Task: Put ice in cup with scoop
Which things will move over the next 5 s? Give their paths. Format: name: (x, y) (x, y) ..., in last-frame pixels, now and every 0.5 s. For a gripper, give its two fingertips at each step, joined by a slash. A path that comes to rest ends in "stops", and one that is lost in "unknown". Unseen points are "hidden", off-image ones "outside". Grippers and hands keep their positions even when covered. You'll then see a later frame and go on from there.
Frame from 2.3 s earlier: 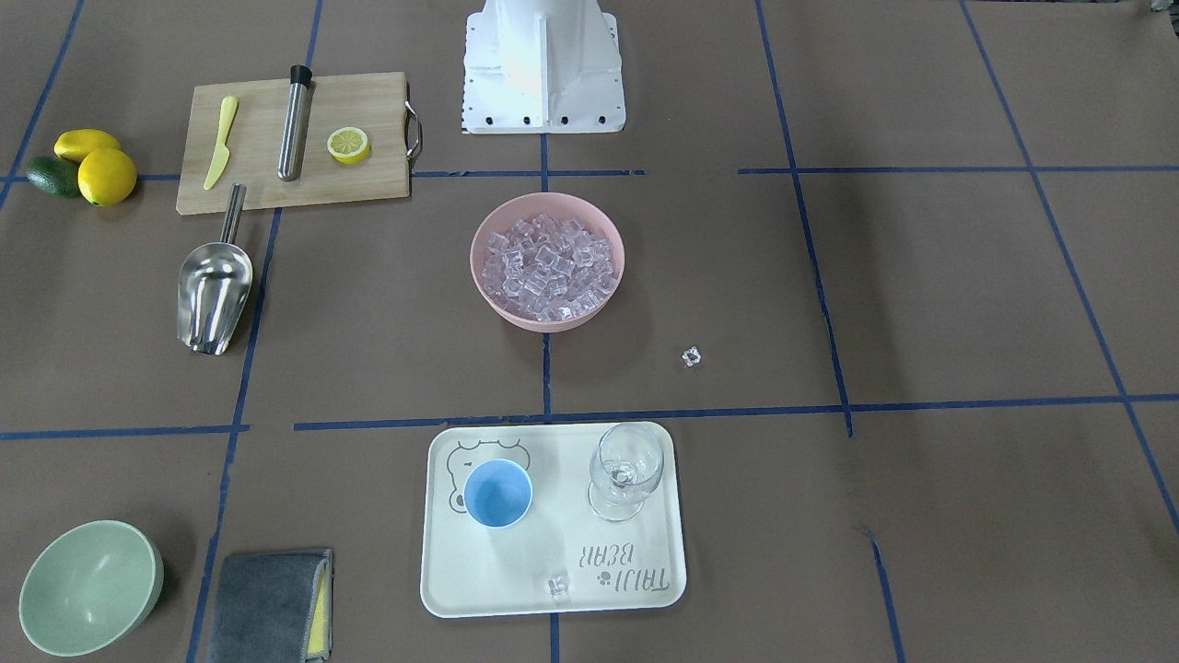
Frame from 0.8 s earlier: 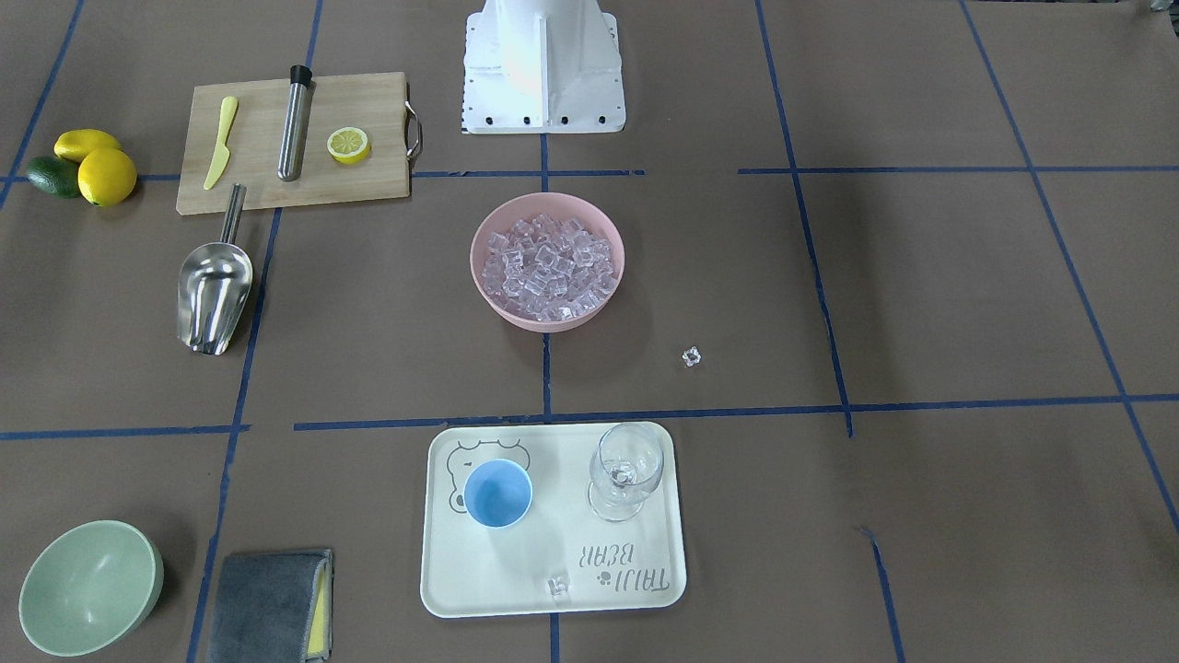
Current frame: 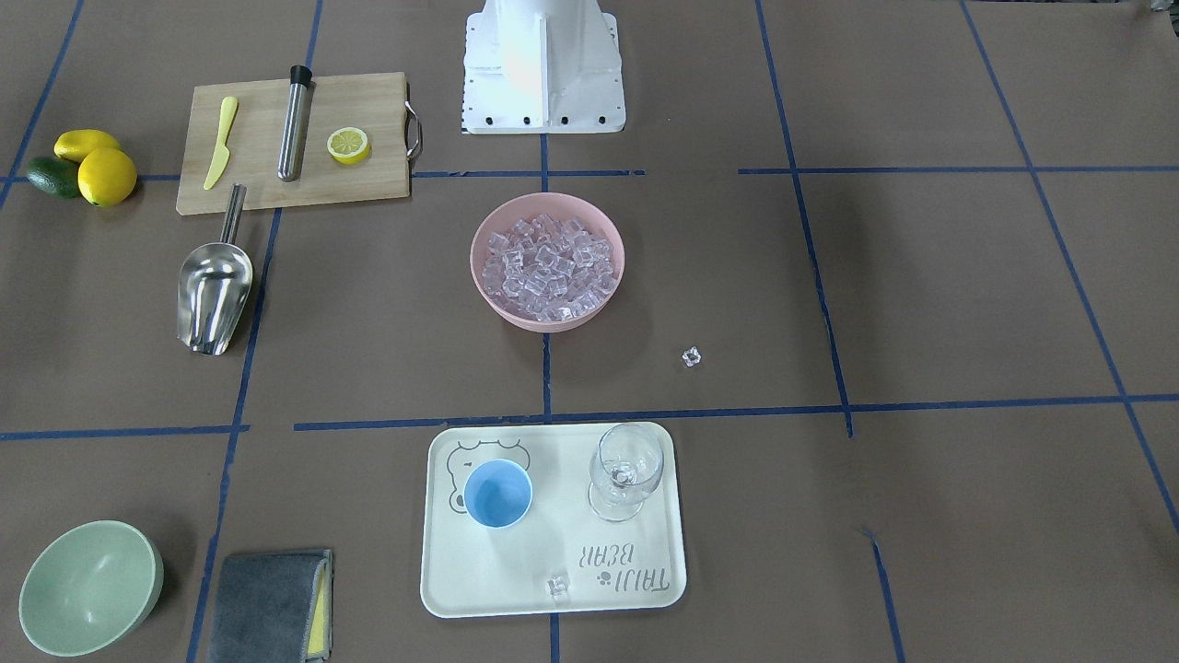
robot's left gripper: outside outside/(1166, 332) (1078, 388)/(1013, 332) (865, 359)/(832, 298) (751, 336)/(737, 277) (693, 330)/(684, 275) (651, 317)/(643, 264) (618, 302)/(610, 251) stops
robot's right gripper: outside outside outside (78, 272)/outside (141, 273)/(62, 290) (148, 275)/(70, 291) (151, 275)/(72, 290) (175, 267)/(99, 280) (236, 246)/(167, 246) (259, 222)/(195, 218) (262, 215)/(206, 211)

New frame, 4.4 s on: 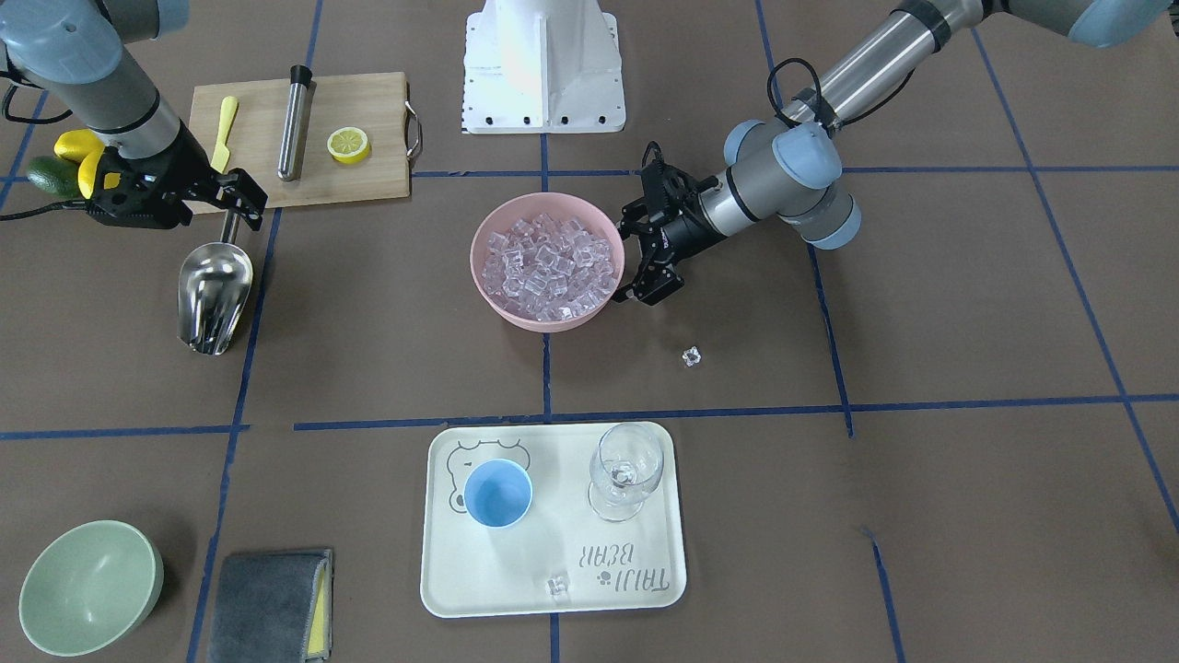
metal scoop: (216, 285) (216, 285) (220, 285) (224, 284) (244, 277) (285, 260) (325, 243) (365, 225) (404, 207) (435, 196) (455, 194)
robot's right gripper: (257, 226)/(192, 221) (261, 215)/(204, 211) (258, 214)/(219, 212) (249, 214)/(235, 213) (263, 209)/(249, 209) (293, 203)/(278, 207) (304, 186)/(290, 192) (313, 178)/(301, 187) (352, 163)/(339, 171) (371, 131)/(360, 139) (389, 120)/(378, 128)

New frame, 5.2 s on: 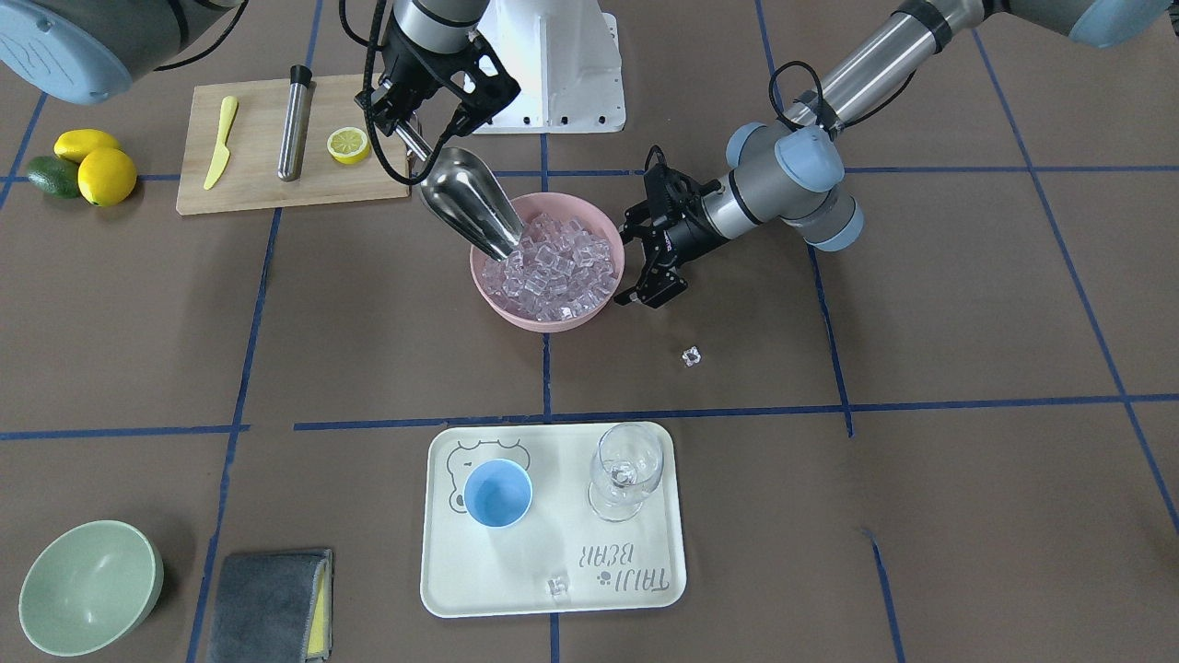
metal scoop: (464, 193) (470, 197) (475, 201) (481, 204) (500, 219) (515, 228) (529, 237) (543, 245) (545, 249) (539, 251) (526, 252)
robot's right gripper: (397, 122)/(385, 130) (417, 133)/(406, 141) (414, 131)/(403, 138) (418, 132)/(407, 140) (435, 152)/(425, 161) (455, 171)/(446, 179) (467, 187)/(458, 195) (477, 196)/(468, 204) (484, 204)/(474, 212) (473, 201)/(464, 209) (460, 200)/(450, 209)

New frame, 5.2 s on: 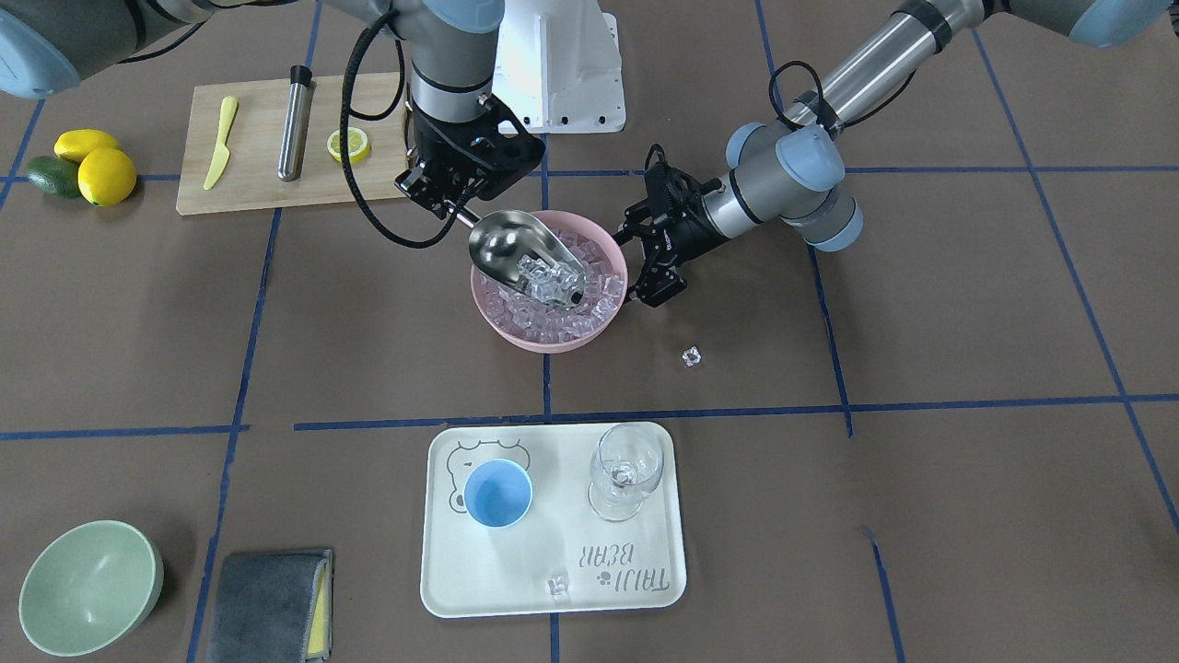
metal scoop: (519, 252) (489, 317) (459, 381) (434, 408) (415, 399) (412, 386) (414, 383) (416, 383) (418, 382) (420, 381) (408, 388)
small heap of clear ice cubes: (549, 280) (507, 335) (466, 390) (438, 415) (422, 413) (426, 410) (446, 425) (462, 448) (477, 471) (492, 495) (494, 497)
robot's right gripper: (452, 206)/(440, 215) (414, 244)/(399, 251) (393, 311)/(378, 319) (369, 326)/(354, 335) (340, 309)/(325, 320) (334, 285)/(318, 296) (337, 285)/(321, 296) stops

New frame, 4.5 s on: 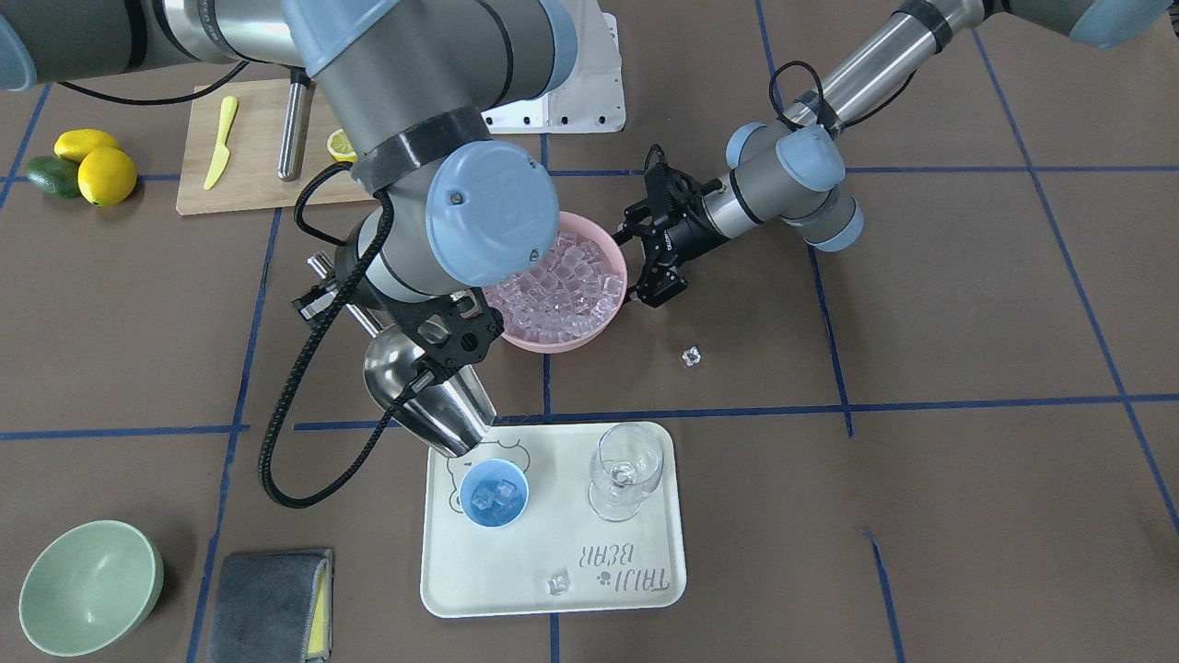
metal scoop: (420, 381) (407, 389) (386, 391) (276, 324) (243, 304) (212, 285) (190, 272) (199, 276) (208, 280) stops
robot's left gripper: (614, 302)/(604, 251) (619, 307)/(608, 256) (636, 326)/(621, 273) stops
robot's right gripper: (343, 281)/(326, 292) (338, 276)/(319, 287) (326, 268)/(305, 278) (273, 216)/(252, 220) (213, 178)/(192, 179) (222, 199)/(204, 199) (222, 193)/(206, 192) (232, 205)/(217, 204) (239, 209)/(224, 208) stops

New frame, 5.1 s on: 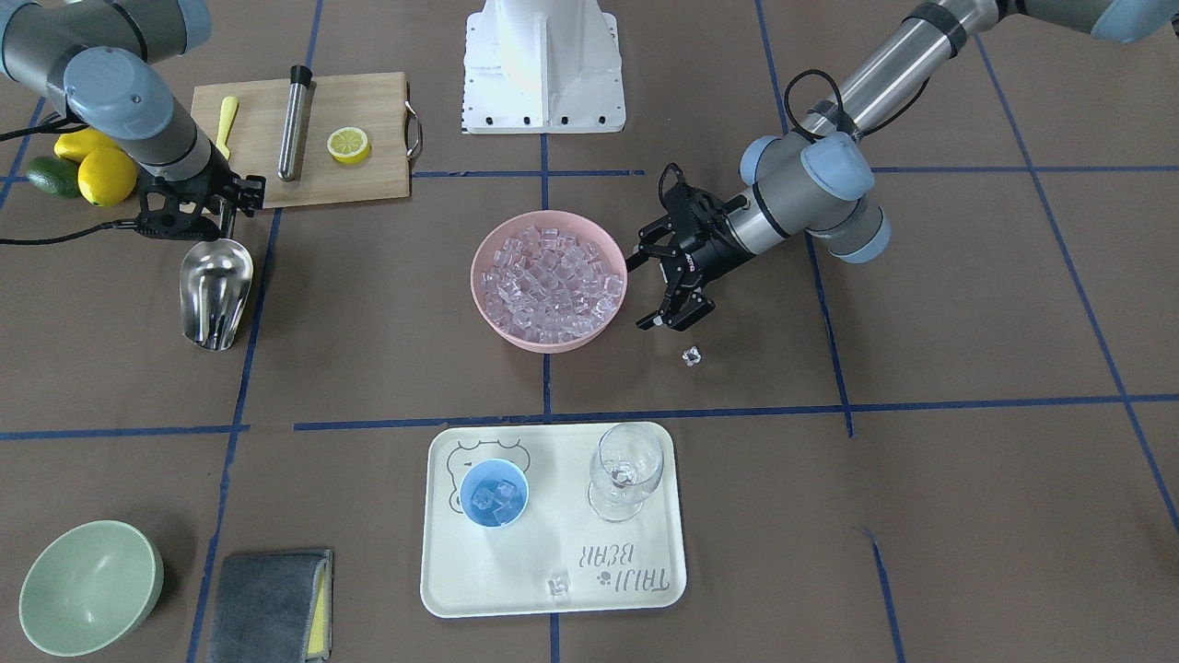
robot's left gripper: (637, 329)/(621, 275) (637, 329)/(621, 275) (642, 332)/(625, 278) (660, 345)/(640, 290) (705, 366)/(682, 308) (827, 405)/(786, 344) (1067, 419)/(994, 368) outside outside outside outside
robot's right gripper: (251, 211)/(221, 209) (275, 217)/(217, 214) (239, 251)/(167, 253) (75, 269)/outside outside outside outside outside outside stops

